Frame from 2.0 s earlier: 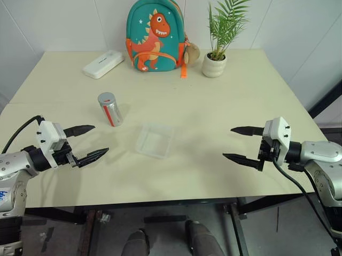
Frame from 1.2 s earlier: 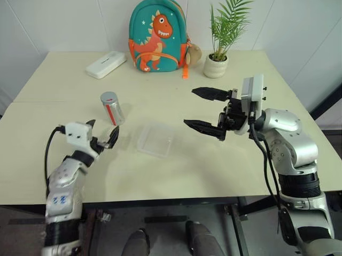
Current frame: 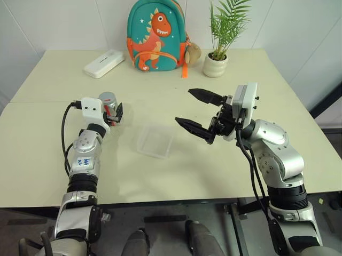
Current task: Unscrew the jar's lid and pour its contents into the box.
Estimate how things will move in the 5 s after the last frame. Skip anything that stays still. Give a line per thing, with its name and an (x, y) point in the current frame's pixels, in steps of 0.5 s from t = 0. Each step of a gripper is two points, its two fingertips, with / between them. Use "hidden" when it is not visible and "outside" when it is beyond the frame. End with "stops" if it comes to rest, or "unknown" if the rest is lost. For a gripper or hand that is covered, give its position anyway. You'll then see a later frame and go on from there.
silver jar with red stripe: (111, 110) (120, 107) (131, 104) (147, 109) (154, 111) (155, 127) (157, 130) (155, 126) (153, 125) (151, 129) (150, 129)
gray lid with red arrow: (107, 98) (117, 94) (129, 88) (146, 93) (153, 95) (154, 110) (155, 113) (153, 109) (150, 107) (147, 112) (147, 112)
left gripper: (99, 101)/(121, 102) (113, 97)/(132, 101) (127, 91)/(143, 100) (143, 96)/(157, 108) (150, 98)/(164, 110) (156, 113)/(165, 129) (159, 116)/(168, 132) (156, 112)/(165, 128) (152, 111)/(162, 126) (150, 116)/(161, 131) (150, 116)/(161, 131)
right gripper: (188, 90)/(175, 118) (179, 89)/(166, 115) (168, 87)/(154, 110) (156, 85)/(141, 104) (155, 86)/(142, 100) (149, 100)/(146, 118) (145, 96)/(143, 120) (143, 94)/(137, 120) (147, 90)/(141, 115) (178, 92)/(175, 113) (150, 96)/(143, 119)

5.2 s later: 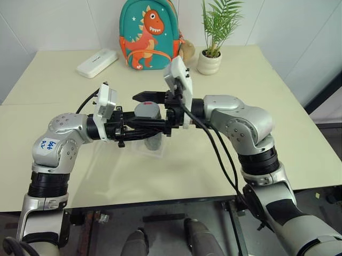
silver jar with red stripe: (150, 129) (151, 129) (151, 129) (151, 130) (150, 130) (143, 129) (141, 124) (141, 119) (135, 113) (128, 98) (134, 90)
gray lid with red arrow: (147, 111) (148, 112) (148, 113) (148, 113) (149, 99) (191, 99) (219, 122) (218, 134) (217, 137) (219, 137) (222, 138)
left gripper: (150, 116)/(161, 131) (151, 116)/(161, 131) (151, 117)/(161, 132) (151, 117)/(161, 132) (150, 117)/(160, 133) (144, 117)/(153, 132) (141, 113)/(151, 126) (141, 108)/(151, 121) (135, 103)/(145, 114) (131, 88)/(137, 101) (140, 84)/(142, 94)
right gripper: (132, 98)/(123, 122) (136, 94)/(126, 117) (144, 98)/(136, 122) (142, 102)/(137, 125) (140, 91)/(134, 105) (186, 93)/(177, 101) (219, 115)/(208, 122) (218, 117)/(205, 127) (207, 114)/(195, 132) (195, 121)/(186, 143) (195, 121)/(185, 141)

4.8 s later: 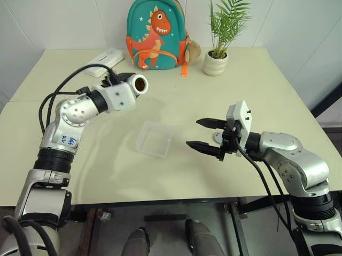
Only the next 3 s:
silver jar with red stripe: (128, 86) (142, 97) (144, 99) (120, 92) (77, 103) (72, 114) (69, 115)
brown oval pellet: hidden hidden (166, 154) (160, 140) (160, 142) stops
left gripper: (136, 75)/(135, 92) (146, 98)/(153, 98) (149, 102)/(156, 102) (121, 88)/(130, 87) (66, 95)/(84, 97) (60, 110)/(80, 112) (53, 126)/(77, 129)
right gripper: (196, 122)/(186, 142) (195, 119)/(184, 139) (194, 120)/(183, 139) (196, 119)/(185, 139) (202, 113)/(191, 137) (200, 111)/(189, 138) (198, 114)/(188, 140)

